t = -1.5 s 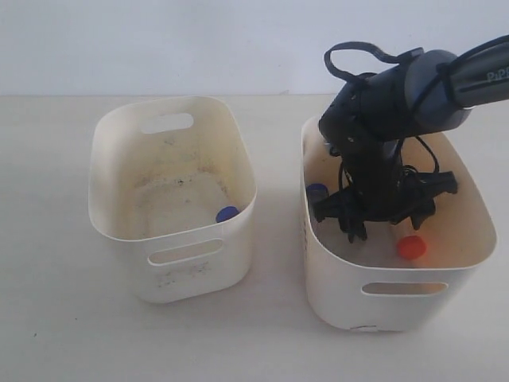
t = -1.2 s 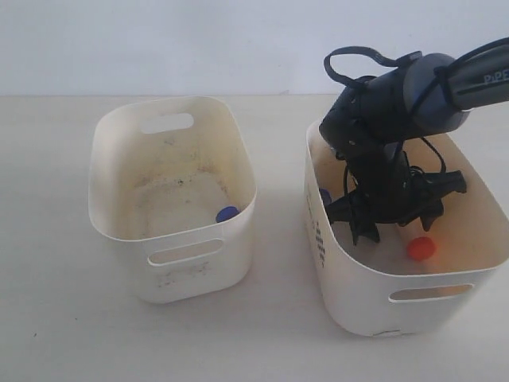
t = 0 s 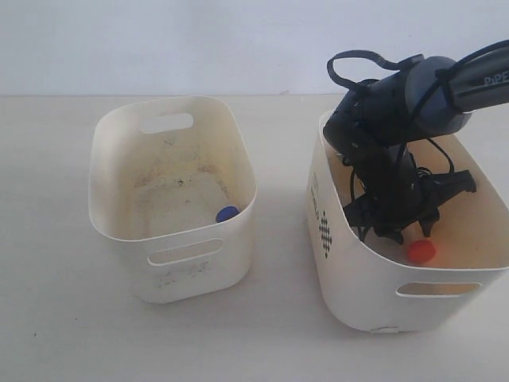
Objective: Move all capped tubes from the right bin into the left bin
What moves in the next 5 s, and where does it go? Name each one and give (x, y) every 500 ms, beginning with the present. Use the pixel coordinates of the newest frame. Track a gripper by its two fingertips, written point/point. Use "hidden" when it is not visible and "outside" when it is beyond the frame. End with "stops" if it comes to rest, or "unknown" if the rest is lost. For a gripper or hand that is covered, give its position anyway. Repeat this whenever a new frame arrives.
red-capped clear tube: (413, 232) (399, 195) (384, 159) (315, 152) (215, 202) (159, 231) (146, 238) stops
robot's right gripper: (398, 238)/(423, 231) (393, 226)/(417, 220) (390, 169)/(418, 166) (247, 97)/(275, 103) (147, 137)/(199, 138) (337, 108)/(338, 108) (376, 142)/(377, 142) (350, 170)/(351, 170) (346, 185)/(346, 185) (357, 188)/(357, 188) (351, 200)/(352, 200)

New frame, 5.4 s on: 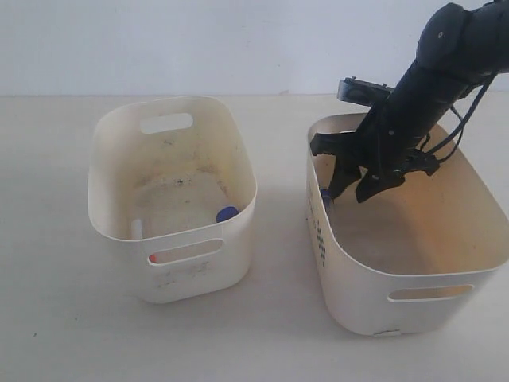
blue-capped clear tube: (329, 217) (329, 217) (329, 217) (329, 217) hidden hidden (316, 223) (320, 222) (316, 221) (312, 223) (308, 226)
cream bin with checkered marking: (404, 224) (404, 224) (406, 224) (404, 224) (405, 224) (399, 224) (387, 223) (391, 224) (391, 224) (386, 224) (380, 223)
robot's right gripper: (331, 191)/(356, 194) (316, 189)/(372, 196) (320, 196)/(376, 202) (320, 201)/(376, 207) (328, 216)/(387, 222) (316, 228)/(374, 233) (328, 235)/(348, 236) (339, 233)/(340, 233) (308, 215)/(367, 220) (306, 226)/(365, 231) (304, 232)/(353, 234)

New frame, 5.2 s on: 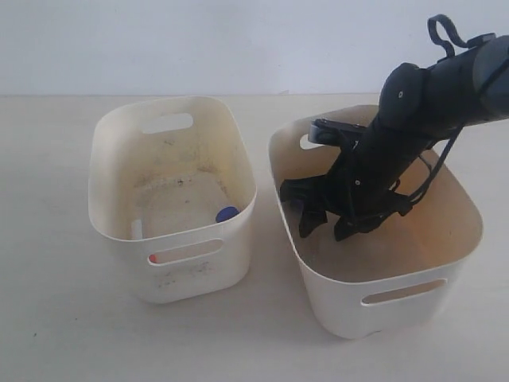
blue-capped clear tube: (305, 228) (315, 232) (320, 232) (321, 230) (327, 212) (340, 185) (319, 153) (205, 199) (171, 206) (156, 203) (154, 203)
robot's right gripper: (306, 231)/(341, 234) (313, 231)/(334, 233) (307, 228)/(338, 231) (311, 225)/(332, 227) (310, 204)/(331, 206) (325, 167)/(348, 169) (324, 78)/(350, 84) (159, 118)/(220, 126) (155, 3)/(171, 3) (295, 78)/(296, 78) (341, 169)/(342, 169)

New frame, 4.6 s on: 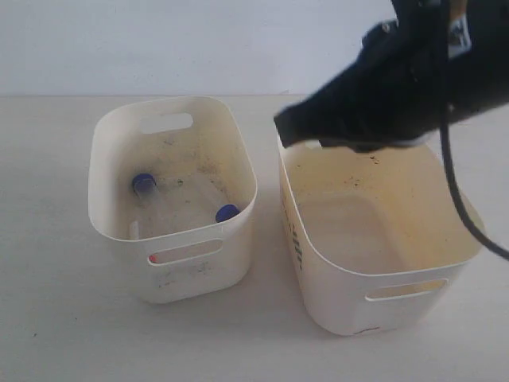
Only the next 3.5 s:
robot's right gripper: (320, 125)/(321, 125) (354, 181)/(355, 181) outside outside outside stops

